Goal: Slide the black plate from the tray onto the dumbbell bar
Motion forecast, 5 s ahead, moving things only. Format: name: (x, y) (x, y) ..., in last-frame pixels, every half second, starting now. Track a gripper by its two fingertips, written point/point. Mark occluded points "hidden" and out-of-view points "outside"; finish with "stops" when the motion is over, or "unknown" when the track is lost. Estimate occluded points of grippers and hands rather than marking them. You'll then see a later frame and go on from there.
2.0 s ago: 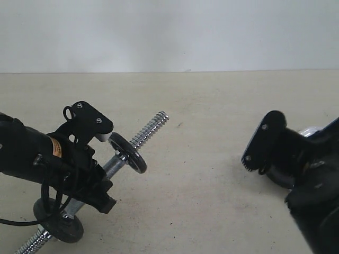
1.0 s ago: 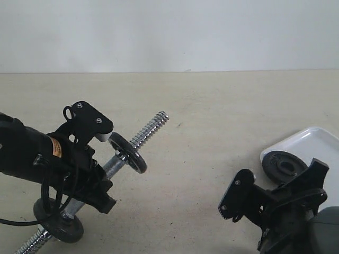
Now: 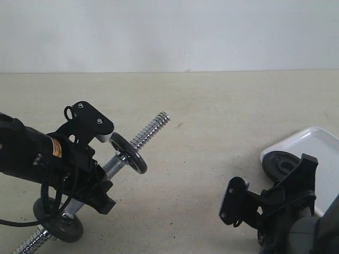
robot's right gripper: (288, 178)/(288, 178) (286, 177)/(286, 177) (282, 184)/(290, 170) (277, 190)/(293, 165) (277, 190)/(289, 162) (283, 191)/(297, 164) (282, 190)/(298, 163) (278, 196)/(302, 158) (275, 191)/(292, 161) (280, 187)/(298, 157) (279, 187)/(297, 157)

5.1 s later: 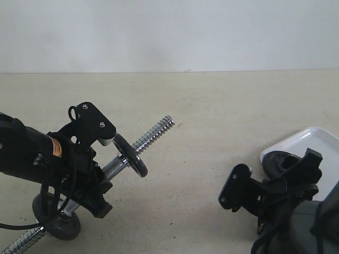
black weight plate: (285, 168) (285, 168) (285, 168) (285, 168) (285, 168) (285, 168) (286, 167) (288, 165) (290, 164) (291, 164) hidden
robot's right gripper: (277, 187)/(295, 157) (265, 186)/(279, 160) (270, 189)/(284, 165) (269, 188)/(288, 154) (270, 187)/(293, 156) (272, 187)/(294, 154) (278, 183)/(301, 152) (281, 177)/(286, 170) (282, 177)/(286, 171) (282, 175)/(287, 169) (286, 163)/(292, 158)

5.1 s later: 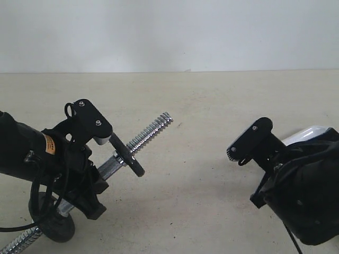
black weight plate: hidden hidden (305, 165) (308, 168) (308, 168) (308, 168) (310, 169) (311, 170) (306, 159) (299, 144) (294, 119)
robot's right gripper: (288, 160)/(293, 156) (312, 162)/(319, 159) (302, 145)/(310, 143) (305, 151)/(312, 150) (305, 152)/(312, 151) (304, 155)/(312, 154) (305, 156)/(313, 155) (307, 157)/(314, 156) (305, 154)/(312, 153) (295, 128)/(302, 126) (289, 103)/(296, 100)

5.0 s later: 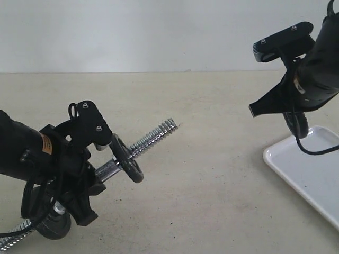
black weight plate: (294, 119) (284, 120) (256, 128) (239, 128) (229, 124) (219, 119) (209, 124) (200, 130) (190, 136) (188, 139) (181, 139)
robot's left gripper: (95, 176)/(101, 189) (101, 179)/(107, 192) stops
robot's right gripper: (289, 103)/(296, 100) (278, 102)/(285, 99) (248, 112)/(254, 108) (228, 111)/(235, 108) (224, 112)/(231, 109) (214, 95)/(220, 91) (201, 104)/(207, 101) (189, 116)/(195, 112) (181, 120)/(187, 116) (178, 124)/(184, 121) (175, 123)/(181, 119)

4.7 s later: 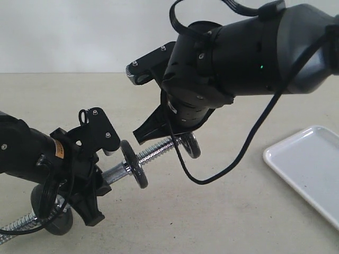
black weight plate: (188, 140) (177, 138) (177, 139) (178, 139) (169, 140) (161, 142) (156, 145) (145, 172) (145, 173) (145, 167) (146, 154)
chrome dumbbell bar with plates: (91, 189) (93, 186) (92, 186) (92, 186) (95, 188) (97, 190) (97, 190) (91, 205) (91, 204) (95, 202) (107, 194)
robot's left gripper: (102, 178)/(107, 191) (103, 175)/(109, 187) (103, 175)/(109, 187) (103, 175)/(109, 187) (105, 176)/(112, 188) (107, 177)/(115, 187) (107, 177)/(116, 187) (102, 196)/(110, 206) (103, 193)/(112, 203) (106, 193)/(114, 203) (118, 184)/(130, 188)
robot's right gripper: (176, 124)/(182, 121) (167, 121)/(174, 117) (162, 125)/(168, 122) (163, 125)/(169, 122) (161, 125)/(166, 121) (152, 127)/(158, 123) (145, 131)/(151, 127) (131, 140)/(167, 114) (144, 140)/(178, 112) (202, 83)/(202, 83) (204, 88)/(204, 88)

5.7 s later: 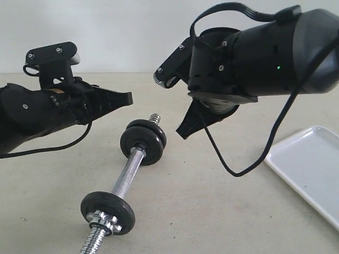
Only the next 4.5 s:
black weight plate: (147, 137) (146, 137) (143, 135) (139, 133) (137, 133) (139, 133) (141, 134) (147, 135) (152, 135) (157, 136)
chrome dumbbell bar with plates: (123, 183) (123, 182) (119, 180) (115, 179) (113, 178) (115, 179) (118, 179) (123, 181) (129, 183) (135, 185)
robot's left gripper: (106, 100)/(108, 100) (111, 84)/(114, 84) (96, 105)/(98, 107) (84, 120)/(85, 121) (90, 148)/(92, 149) (110, 155)/(112, 155) (121, 156)/(123, 156) (125, 152)/(127, 152) (104, 100)/(106, 101) (67, 85)/(69, 86)
robot's right gripper: (217, 106)/(217, 106) (230, 98)/(230, 98) (224, 85)/(224, 85) (233, 52)/(233, 52) (228, 65)/(228, 65) (223, 75)/(223, 75) (222, 75)/(222, 75) (232, 93)/(232, 93) (202, 140)/(202, 140) (173, 128)/(173, 128)

